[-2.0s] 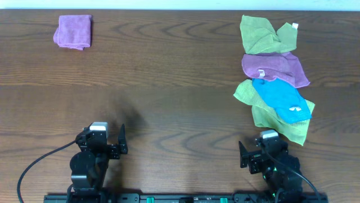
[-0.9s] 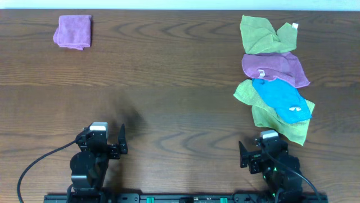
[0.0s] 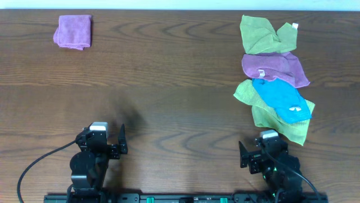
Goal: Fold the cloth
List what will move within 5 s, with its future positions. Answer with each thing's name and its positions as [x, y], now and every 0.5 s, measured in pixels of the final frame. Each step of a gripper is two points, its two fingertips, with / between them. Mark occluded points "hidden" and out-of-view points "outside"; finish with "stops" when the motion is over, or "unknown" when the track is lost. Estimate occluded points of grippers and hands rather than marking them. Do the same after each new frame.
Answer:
green cloth: [276, 111] [276, 111] [276, 111] [276, 111] [276, 111] [276, 111] [275, 110] [273, 110] [272, 110] [268, 111] [245, 80]
blue cloth: [282, 100] [282, 100] [282, 100] [282, 100] [282, 100] [282, 100] [282, 100] [281, 99] [281, 99] [279, 98] [257, 89]
robot's right gripper: [240, 143]/[268, 137] [250, 117]/[278, 117] [290, 104]/[305, 121] [277, 88]/[296, 108] [262, 92]/[286, 102] [252, 110]/[275, 109] [258, 108]/[268, 108] [246, 103]/[259, 101] [249, 105]/[259, 104] [257, 98]/[257, 98] [262, 60]/[262, 60]

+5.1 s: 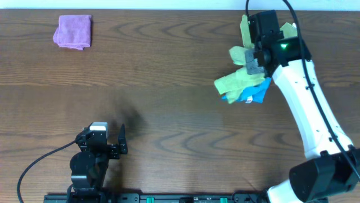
green cloth: [242, 75] [288, 100] [258, 76] [199, 70] [171, 94] [169, 72] [168, 73] [167, 73] [169, 69] [184, 47] [190, 76]
blue cloth: [253, 88] [264, 95] [267, 96] stops
robot's right gripper: [266, 62]/[266, 62] [309, 77]/[309, 77] [259, 50]/[259, 50] [200, 56]/[200, 56] [175, 75]/[176, 75] [177, 68]/[199, 51] [183, 90]/[196, 78] [171, 83]/[182, 73] [177, 80]/[177, 80] [187, 31]/[187, 31] [183, 68]/[186, 66]

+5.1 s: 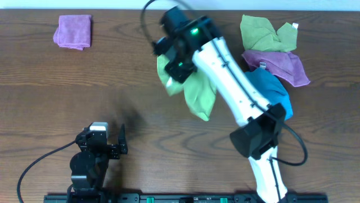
green cloth: [191, 85] [188, 81] [188, 81] [188, 81] [188, 81] [188, 81] [189, 85] [192, 92] stops
robot's left gripper: [96, 124]/[124, 126] [96, 124]/[124, 126] [96, 123]/[124, 126] [96, 123]/[124, 126] [96, 123]/[124, 126] [96, 123]/[124, 126] [96, 123]/[124, 126] [96, 123]/[124, 126] [96, 123]/[124, 126] [98, 121]/[126, 124] [128, 116]/[148, 133]
robot's right gripper: [172, 81]/[180, 72] [193, 72]/[193, 72] [200, 92]/[200, 92] [206, 88]/[206, 88] [204, 114]/[204, 114] [203, 117]/[203, 117] [207, 127]/[207, 127] [227, 136]/[227, 136] [223, 120]/[225, 119] [215, 100]/[236, 93] [230, 126]/[251, 118]

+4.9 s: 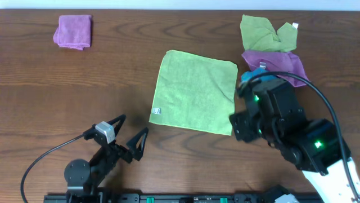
green cloth: [195, 92] [195, 92] [195, 92] [195, 92] [195, 92] [195, 92] [195, 92] [186, 87] [175, 82] [173, 81] [173, 81]
robot's left gripper: [126, 117]/[147, 131] [125, 111]/[146, 131] [146, 75]/[167, 87] [162, 44]/[184, 53] [170, 54]/[173, 55] [169, 53]/[170, 53] [170, 60]/[170, 60] [152, 59]/[153, 59] [139, 56]/[139, 56] [131, 45]/[132, 45] [129, 96]/[129, 96]
robot's right gripper: [229, 118]/[252, 109] [227, 136]/[248, 127] [228, 108]/[250, 101] [242, 97]/[259, 93] [245, 101]/[260, 98] [245, 101]/[259, 98] [243, 101]/[256, 98] [241, 100]/[256, 98] [234, 91]/[248, 89] [239, 78]/[254, 75] [221, 103]/[232, 100]

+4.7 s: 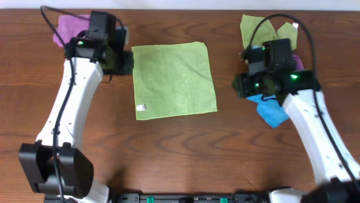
green cloth: [173, 81] [173, 81] [173, 81] [173, 81] [173, 81] [173, 80] [173, 77] [173, 74] stops
robot's left gripper: [128, 67]/[128, 67] [134, 109]/[138, 108] [129, 108]/[140, 106] [135, 112]/[145, 108] [140, 119]/[147, 115] [142, 118]/[142, 118] [144, 110]/[144, 110] [140, 91]/[140, 91] stops
robot's right gripper: [232, 84]/[245, 81] [217, 108]/[228, 105] [213, 108]/[222, 106] [213, 112]/[223, 110] [211, 110]/[218, 109] [213, 112]/[213, 112] [216, 105]/[216, 105] [208, 98]/[216, 97] [190, 113]/[202, 112] [200, 119]/[209, 123] [199, 118]/[209, 124]

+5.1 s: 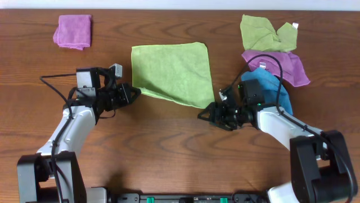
green cloth: [173, 73] [173, 73] [173, 73] [173, 73] [173, 73] [171, 69] [168, 63] [168, 62] [170, 57] stops
robot's left gripper: [140, 91]/[140, 91] [140, 91]/[140, 91] [140, 91]/[140, 91] [140, 91]/[140, 91] [140, 91]/[140, 91] [138, 87]/[139, 87] [126, 66]/[126, 66] [134, 61]/[134, 61] [134, 39]/[135, 39] [140, 49]/[140, 49] [136, 57]/[136, 57]
robot's right gripper: [199, 116]/[210, 122] [200, 111]/[211, 120] [201, 105]/[209, 113] [207, 102]/[214, 110] [211, 107]/[211, 107] [204, 83]/[204, 83] [199, 73]/[199, 73] [200, 62]/[200, 62] [203, 43]/[203, 43] [206, 49]/[206, 49] [203, 51]/[203, 51]

